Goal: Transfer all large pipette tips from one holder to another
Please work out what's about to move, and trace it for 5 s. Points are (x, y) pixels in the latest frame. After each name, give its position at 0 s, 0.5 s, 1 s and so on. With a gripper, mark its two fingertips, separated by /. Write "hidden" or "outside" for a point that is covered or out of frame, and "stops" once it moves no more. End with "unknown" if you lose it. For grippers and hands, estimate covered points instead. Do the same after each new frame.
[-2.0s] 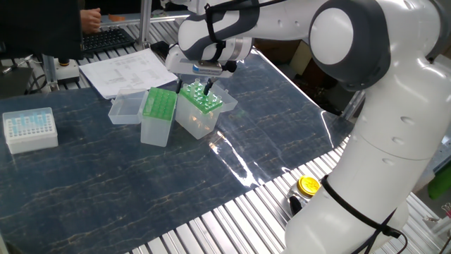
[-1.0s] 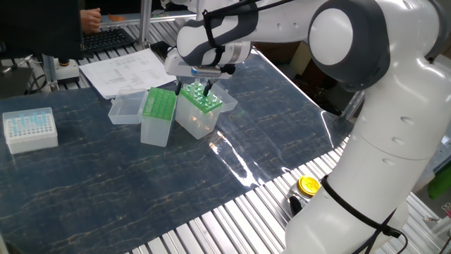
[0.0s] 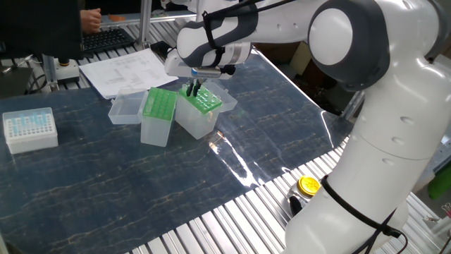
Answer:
large clear pipette tip: (190, 104) (190, 104) (190, 102) (191, 99) (190, 95) (192, 84) (194, 76) (196, 72) (197, 68) (192, 65) (184, 65)
gripper: (202, 96)/(178, 95) (202, 96)/(178, 95) (193, 95)/(191, 95) (195, 91)/(193, 91) (194, 87)/(192, 87) (194, 78)/(191, 78) (196, 67)/(194, 67) (199, 64)/(197, 64) (200, 57)/(198, 57) (198, 52)/(195, 52) (188, 52)/(185, 52)

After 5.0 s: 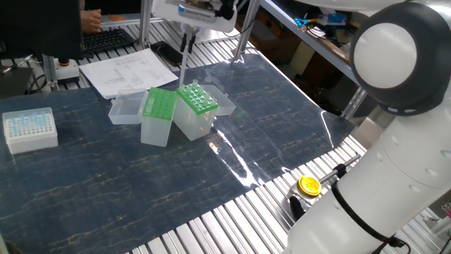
large clear pipette tip: (184, 65) (175, 68) (168, 66) (164, 67) (160, 68) (156, 69) (156, 69) (157, 71) (158, 73) (158, 75) (156, 80)
gripper: (187, 52)/(185, 52) (179, 53)/(176, 52) (171, 53)/(168, 52) (167, 54)/(165, 53) (163, 55)/(160, 54) (160, 56)/(157, 55) (160, 57)/(157, 56) (161, 59)/(158, 58) (161, 61)/(158, 60) (161, 66)/(159, 65) (158, 71)/(156, 70)

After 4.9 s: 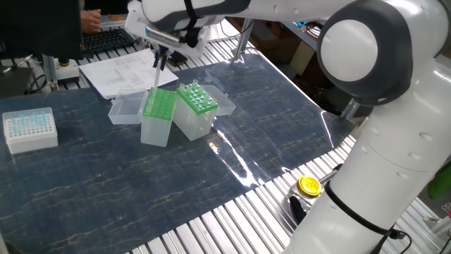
large clear pipette tip: (156, 79) (155, 86) (154, 96) (153, 106) stops
gripper: (159, 69)/(157, 68) (159, 74)/(157, 74) (160, 77)/(158, 76) (160, 77)/(158, 76) (160, 77)/(158, 76) (160, 77)/(158, 76) (177, 80)/(149, 72) (182, 78)/(154, 72) (183, 77)/(155, 72) (191, 79)/(165, 71) (198, 82)/(174, 71)

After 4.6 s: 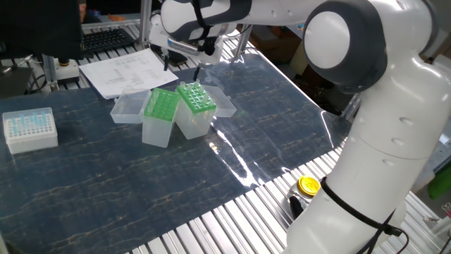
gripper: (194, 80)/(169, 71) (198, 82)/(175, 71) (196, 85)/(175, 72) (195, 87)/(174, 72) (194, 87)/(174, 73) (194, 87)/(174, 73) (194, 87)/(174, 73) (181, 81)/(181, 81) stops

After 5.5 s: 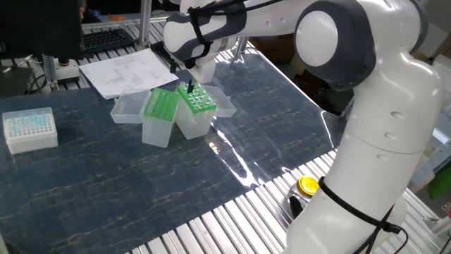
gripper: (180, 83)/(180, 83) (188, 91)/(174, 74) (188, 92)/(174, 75) (188, 93)/(174, 75) stops

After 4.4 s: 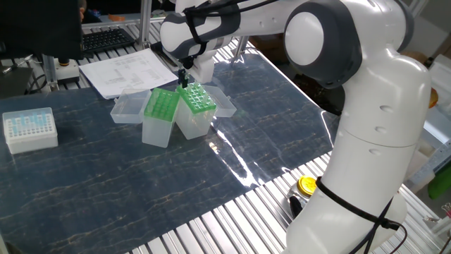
large clear pipette tip: (181, 102) (182, 100) (183, 98) (183, 96) (183, 92) (183, 88) (182, 79) (183, 72) (184, 69) (181, 67) (175, 66)
gripper: (190, 94)/(174, 78) (190, 94)/(174, 78) (184, 85)/(183, 84) (186, 81)/(185, 80) (185, 76)/(184, 75) (185, 73)/(183, 72) (184, 66)/(183, 65) (188, 57)/(186, 56) (188, 54)/(186, 53) (185, 51)/(183, 50) (179, 51)/(177, 50)

